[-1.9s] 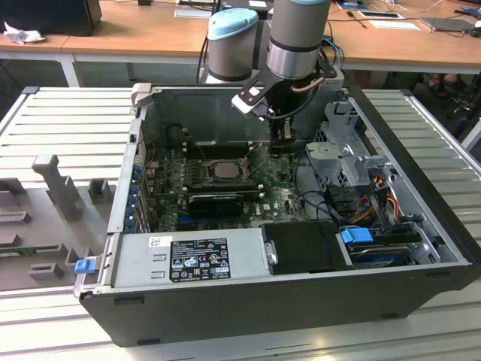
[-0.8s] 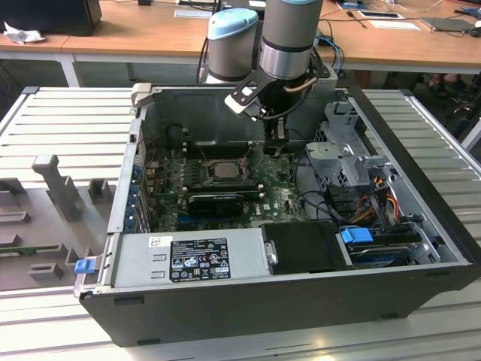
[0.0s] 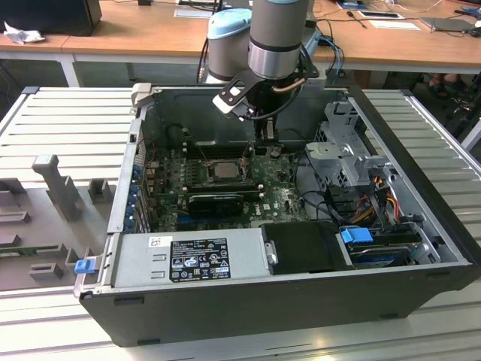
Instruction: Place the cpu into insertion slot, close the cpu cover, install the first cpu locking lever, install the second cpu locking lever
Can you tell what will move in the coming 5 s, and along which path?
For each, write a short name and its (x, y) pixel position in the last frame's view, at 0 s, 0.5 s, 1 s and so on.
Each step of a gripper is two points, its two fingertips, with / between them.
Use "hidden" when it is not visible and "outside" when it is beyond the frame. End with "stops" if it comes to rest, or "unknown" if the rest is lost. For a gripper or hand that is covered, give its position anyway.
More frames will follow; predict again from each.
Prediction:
metal CPU cover: (245, 157) (244, 157) (239, 160) (228, 168) stops
gripper: (260, 155)/(260, 155) (257, 155)/(257, 155) (254, 155)/(254, 155) (248, 155)/(248, 155) (244, 160)/(244, 160) (241, 163)/(241, 163) (238, 166)/(238, 166) (232, 167)/(232, 166) (228, 167)/(228, 166) (226, 167)/(226, 166) (226, 163)/(226, 163)

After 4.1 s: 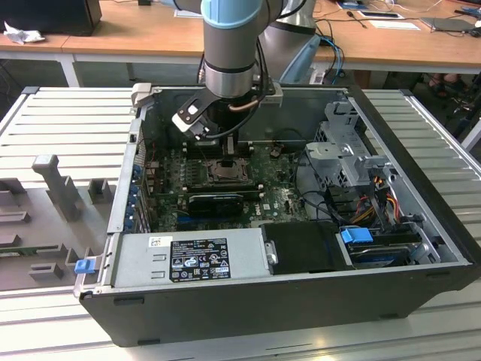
gripper: (228, 167)/(228, 166) (226, 166)/(226, 166) (226, 161)/(226, 161) (227, 150)/(227, 150) stops

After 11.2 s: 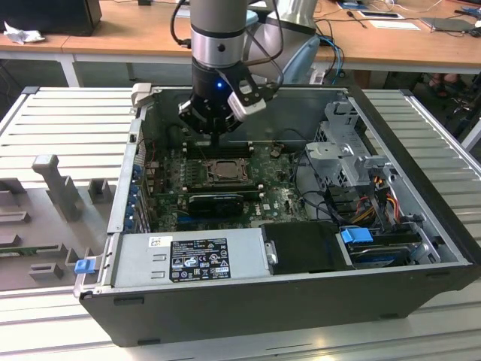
CPU locking lever: (201, 152) (201, 152) (201, 152) (201, 152) (201, 152) (201, 152) (202, 151) (204, 150) (208, 149) (216, 151) (222, 153)
gripper: (214, 149)/(214, 149) (212, 149)/(212, 149) (204, 149)/(204, 149) (192, 149)/(192, 149) (188, 149)/(188, 149) (188, 145)/(188, 145) (191, 142)/(191, 142) (199, 142)/(199, 142) (204, 143)/(203, 143) (209, 143)/(209, 143) (213, 143)/(213, 143)

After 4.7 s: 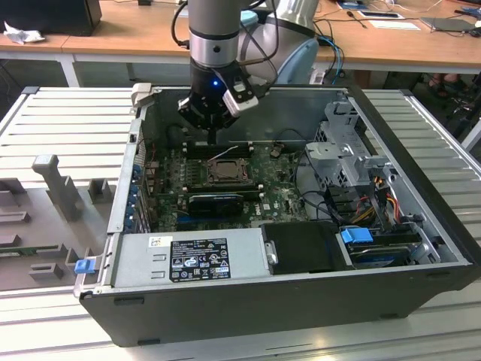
gripper: (212, 143)/(212, 143) (214, 143)/(214, 143) (218, 145)/(217, 145) (222, 148)/(221, 148) (222, 149)/(222, 149) (222, 149)/(222, 149) (225, 150)/(224, 150) (226, 149)/(226, 150) (230, 150)/(230, 150) (232, 153)/(232, 153) (233, 154)/(232, 154)

